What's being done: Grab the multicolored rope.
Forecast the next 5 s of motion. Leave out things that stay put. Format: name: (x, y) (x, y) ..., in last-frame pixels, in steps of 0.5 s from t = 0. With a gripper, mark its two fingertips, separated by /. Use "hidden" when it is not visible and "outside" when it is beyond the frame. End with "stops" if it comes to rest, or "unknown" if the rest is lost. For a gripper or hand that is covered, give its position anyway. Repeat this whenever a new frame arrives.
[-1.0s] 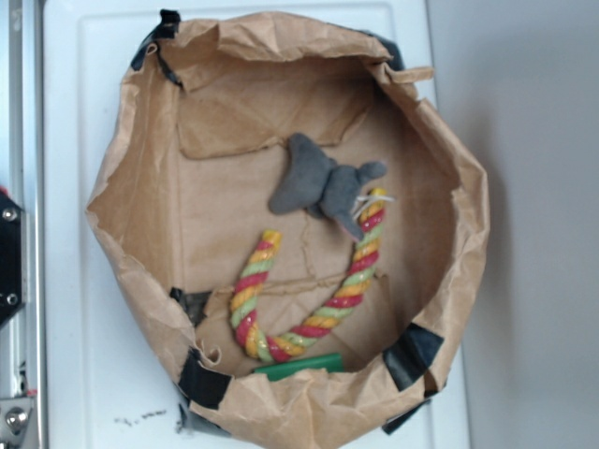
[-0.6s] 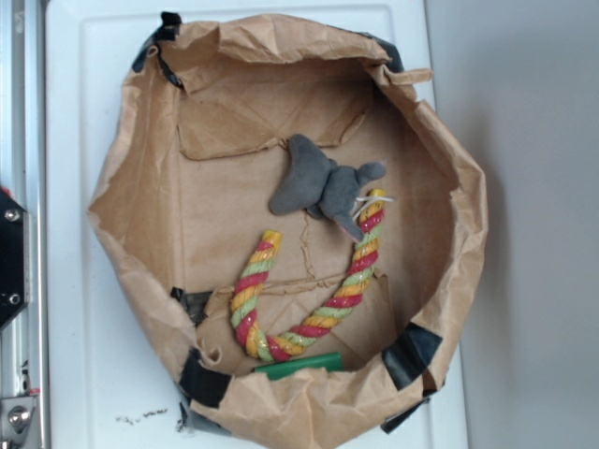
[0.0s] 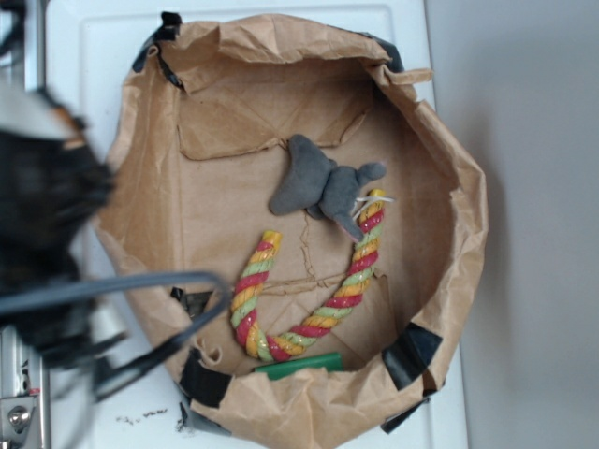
multicolored twisted rope: (308, 294) (308, 294) (308, 294) (308, 294) (308, 294) (308, 294) (305, 292) (301, 289) (299, 286) (295, 290) (270, 310)
black robot gripper: (64, 357)/(112, 325) (268, 313)/(313, 286) (291, 310)/(338, 282) (294, 304)/(336, 278) (295, 297)/(330, 275) (289, 297)/(323, 277) (263, 297)/(296, 278) (241, 287)/(272, 267) (230, 275)/(260, 255) (233, 276)/(255, 261) (225, 293)/(251, 276)

